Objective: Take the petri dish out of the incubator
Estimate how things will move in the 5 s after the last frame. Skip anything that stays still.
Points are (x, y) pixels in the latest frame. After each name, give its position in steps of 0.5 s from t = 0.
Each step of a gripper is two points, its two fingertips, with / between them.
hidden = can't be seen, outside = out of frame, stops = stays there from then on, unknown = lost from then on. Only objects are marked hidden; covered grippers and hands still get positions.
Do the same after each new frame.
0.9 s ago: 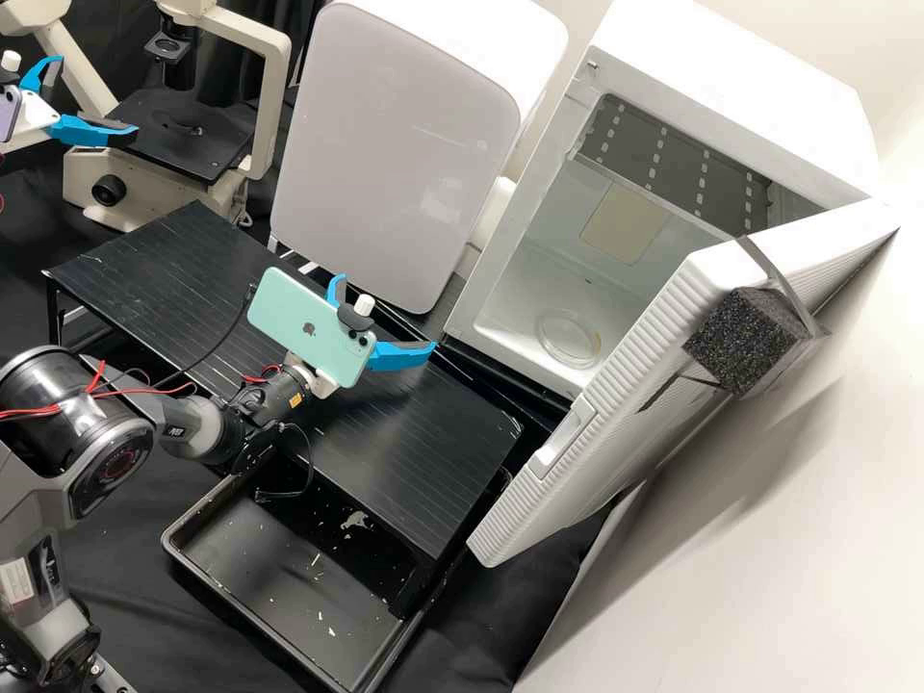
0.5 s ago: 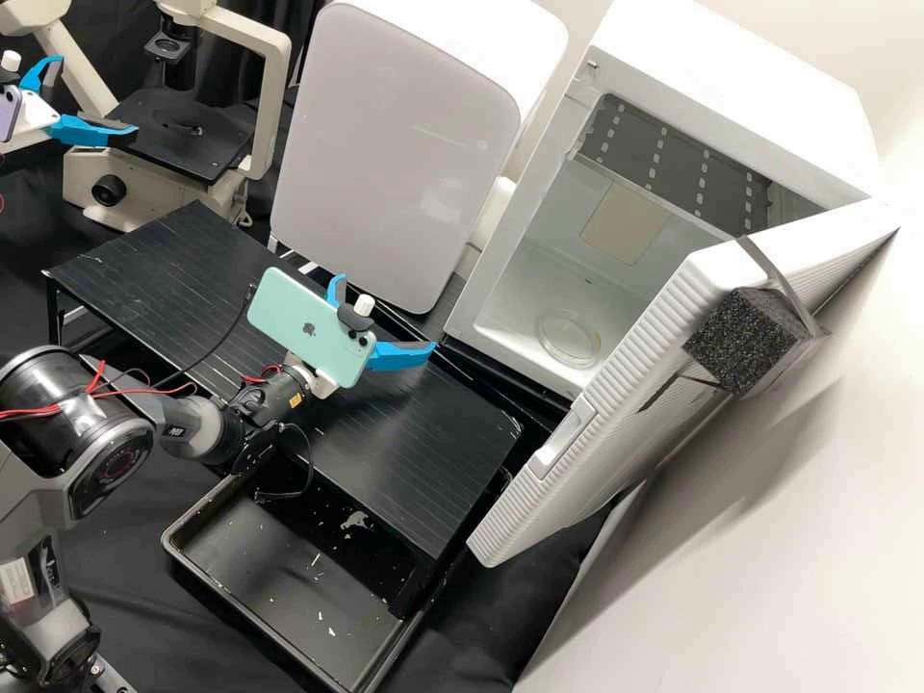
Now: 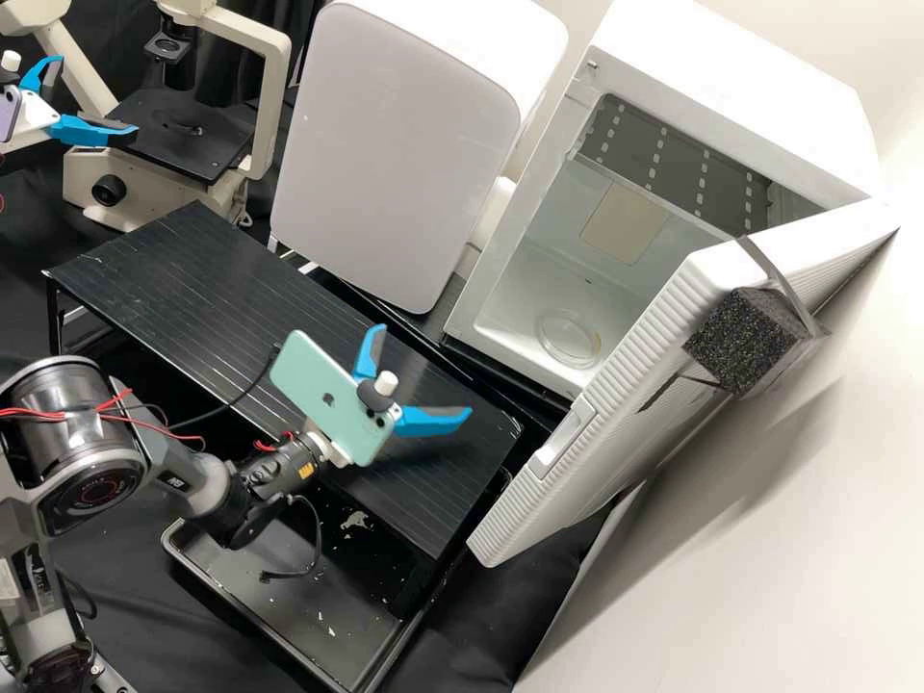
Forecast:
clear petri dish: (569, 336) (569, 336) (569, 336) (569, 336) (569, 336) (569, 336) (569, 336) (569, 336) (569, 336) (568, 338) (553, 353)
right gripper: (385, 325)/(472, 409) (472, 338)/(556, 430) (490, 327)/(573, 414) (507, 315)/(590, 398) (522, 306)/(604, 384) (527, 303)/(609, 379) (530, 300)/(612, 372) (533, 299)/(610, 363) (541, 303)/(607, 353) (545, 306)/(604, 353) (530, 320)/(591, 371)

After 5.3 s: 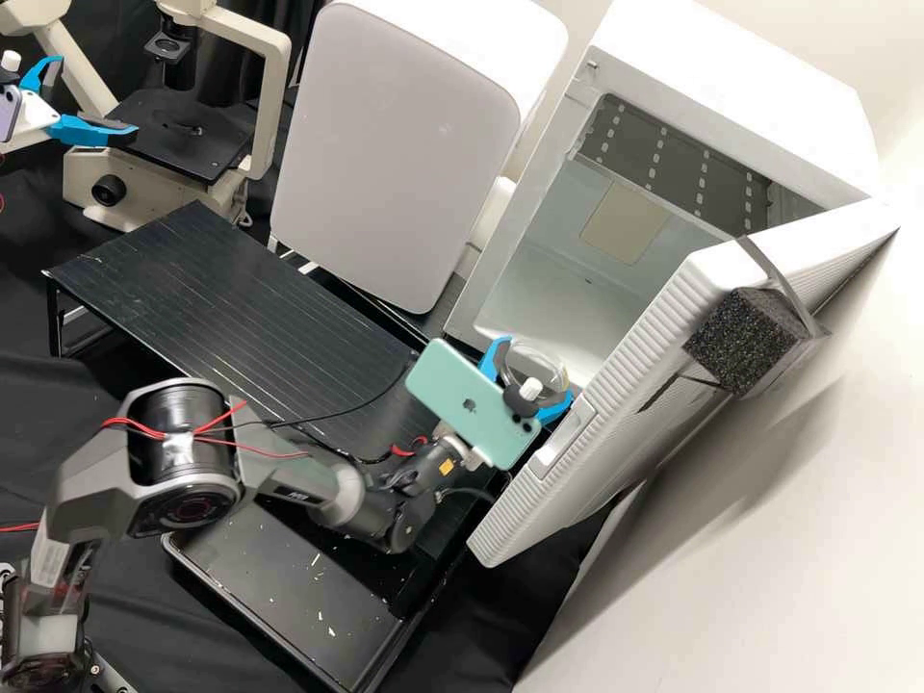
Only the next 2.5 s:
clear petri dish: (533, 371) (420, 366) (313, 355) (306, 356) stops
right gripper: (510, 336)/(572, 393) (395, 332)/(462, 382) (280, 324)/(355, 361) (272, 325)/(350, 364) (269, 314)/(362, 370) (266, 303)/(374, 376)

